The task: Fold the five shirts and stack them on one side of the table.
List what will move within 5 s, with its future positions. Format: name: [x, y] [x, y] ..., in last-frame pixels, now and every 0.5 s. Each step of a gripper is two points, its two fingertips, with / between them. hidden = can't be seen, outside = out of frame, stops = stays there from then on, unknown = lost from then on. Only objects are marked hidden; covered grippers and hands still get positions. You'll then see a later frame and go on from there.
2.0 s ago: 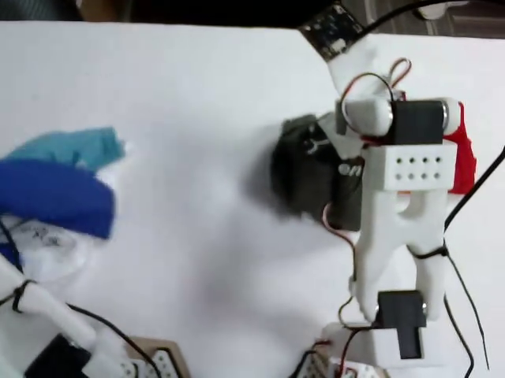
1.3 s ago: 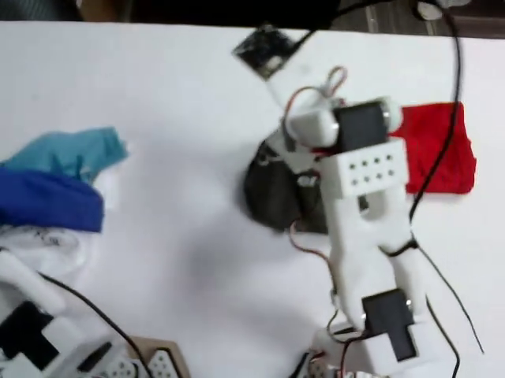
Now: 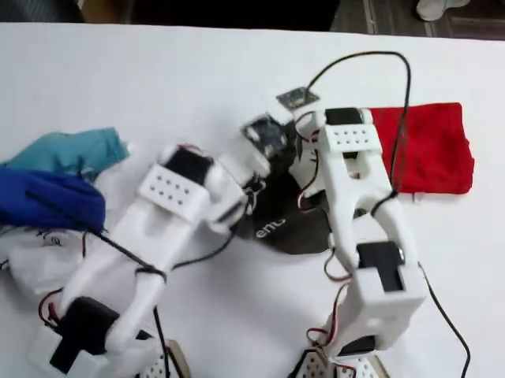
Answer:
dark green shirt with white print: [286, 201] [257, 204] [229, 207] [200, 209] [204, 209] [215, 207] [239, 198] [248, 194] [252, 192] stops
left gripper: [249, 198]/[258, 229] [208, 196]/[216, 218] [168, 193]/[175, 207] [128, 191]/[133, 195] [169, 171]/[188, 200] [163, 180]/[182, 205] [141, 174]/[161, 195] [197, 208]/[211, 233] [242, 235]/[251, 261] [253, 243]/[259, 269] [253, 249]/[258, 263]
right gripper: [290, 172]/[295, 167] [281, 168]/[291, 160] [272, 164]/[287, 154] [263, 160]/[283, 147] [241, 158]/[256, 147] [288, 119]/[294, 115] [334, 104]/[339, 97] [349, 102]/[354, 96] [358, 101]/[363, 94] stops

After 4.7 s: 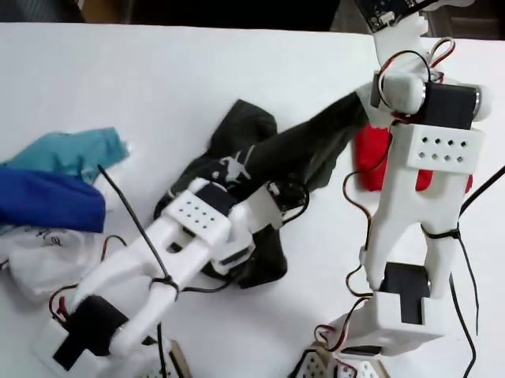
dark green shirt with white print: [252, 192] [252, 191] [238, 150] [239, 131] [255, 151] [243, 185] [236, 177] [235, 195] [234, 210] stops
left gripper: [252, 243]/[258, 269] [254, 252]/[257, 259] [164, 150]/[168, 156] [82, 91]/[89, 95] [26, 95]/[36, 98] [39, 100]/[48, 102] [110, 102]/[116, 107] [127, 147]/[134, 152] [140, 183]/[148, 188] stops
right gripper: [358, 101]/[363, 94] [357, 102]/[362, 96] [367, 59]/[374, 54] [406, 35]/[416, 32] [467, 43]/[479, 41] [433, 62]/[444, 60] [356, 80]/[364, 74] [327, 146]/[340, 137] [306, 201]/[324, 189] [315, 208]/[336, 195] [327, 206]/[342, 197]

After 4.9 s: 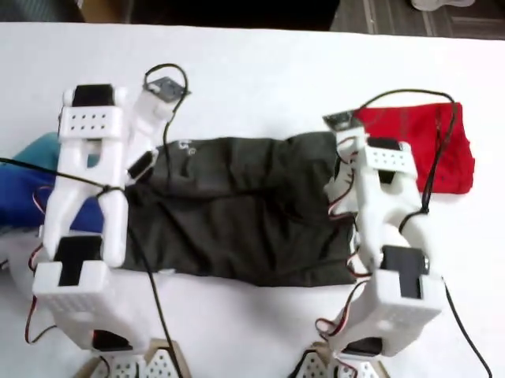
dark green shirt with white print: [236, 209] [237, 209] [237, 209] [238, 209] [238, 209] [238, 208] [247, 205] [292, 196] [291, 231] [277, 277] [271, 213]
left gripper: [140, 183]/[148, 188] [140, 183]/[148, 188] [140, 183]/[148, 188] [140, 183]/[148, 188] [140, 183]/[148, 188] [139, 174]/[146, 179] [119, 141]/[127, 145] [51, 158]/[62, 160] [26, 185]/[37, 186] [11, 215]/[21, 215] [39, 126]/[50, 128]
right gripper: [326, 208]/[342, 198] [329, 198]/[344, 189] [332, 187]/[347, 180] [332, 194]/[344, 188] [330, 206]/[339, 200] [341, 171]/[347, 167] [376, 111]/[382, 106] [470, 71]/[480, 70] [489, 132]/[501, 132] [491, 219]/[502, 219] [462, 45]/[473, 44]

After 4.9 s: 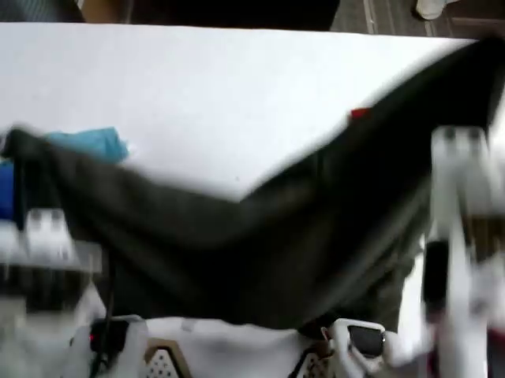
dark green shirt with white print: [272, 224] [267, 169] [262, 197] [264, 205] [266, 214] [267, 218] stops
left gripper: [13, 139]/[25, 139] [143, 77]/[150, 82] [150, 135]/[156, 140] [155, 183]/[161, 187] [160, 230]/[165, 235] [160, 246]/[166, 252] [155, 239]/[168, 250] [153, 238]/[171, 255] [127, 191]/[147, 209] [141, 179]/[164, 194] [152, 177]/[175, 192]
right gripper: [483, 47]/[496, 47] [379, 35]/[385, 31] [347, 104]/[353, 99] [347, 166]/[353, 162] [346, 229]/[352, 224] [350, 253]/[356, 248] [341, 273]/[347, 269] [360, 275]/[372, 264] [382, 239]/[404, 231] [356, 206]/[378, 198] [336, 197]/[358, 187]

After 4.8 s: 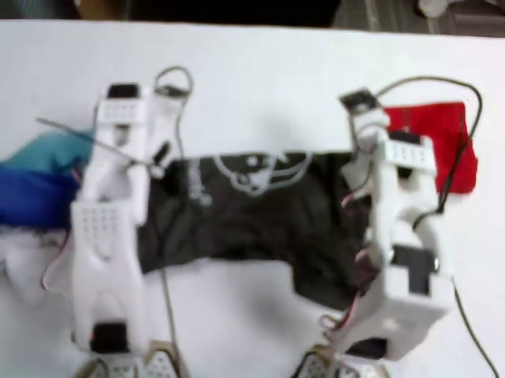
dark green shirt with white print: [268, 220] [265, 218] [261, 215] [258, 212] [255, 211] [254, 210] [255, 212] stops
left gripper: [150, 172]/[174, 185] [154, 186]/[177, 201] [158, 201]/[180, 218] [162, 215]/[182, 234] [142, 233]/[156, 243] [129, 220]/[141, 228] [136, 217]/[157, 231] [148, 232]/[169, 245] [147, 242]/[154, 246] [138, 218]/[155, 231] [141, 198]/[163, 213]
right gripper: [341, 187]/[363, 178] [329, 212]/[351, 202] [317, 237]/[338, 225] [305, 262]/[326, 249] [304, 272]/[325, 258] [304, 270]/[325, 257] [311, 266]/[332, 253] [327, 258]/[348, 246] [327, 258]/[348, 246] [323, 248]/[342, 237] [329, 242]/[347, 232]

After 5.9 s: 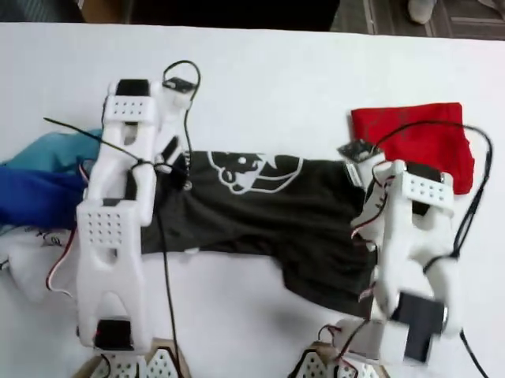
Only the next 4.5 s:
left gripper: [161, 167]/[185, 178] [168, 167]/[183, 174] [168, 164]/[176, 168] [140, 152]/[151, 157] [118, 149]/[141, 160] [110, 171]/[130, 183] stops
right gripper: [350, 235]/[369, 228] [344, 198]/[362, 191] [340, 167]/[358, 160] [339, 171]/[357, 162] [313, 221]/[334, 208] [297, 287]/[315, 273] [304, 279]/[318, 270] [308, 301]/[315, 296] [297, 305]/[305, 301] [291, 308]/[298, 303]

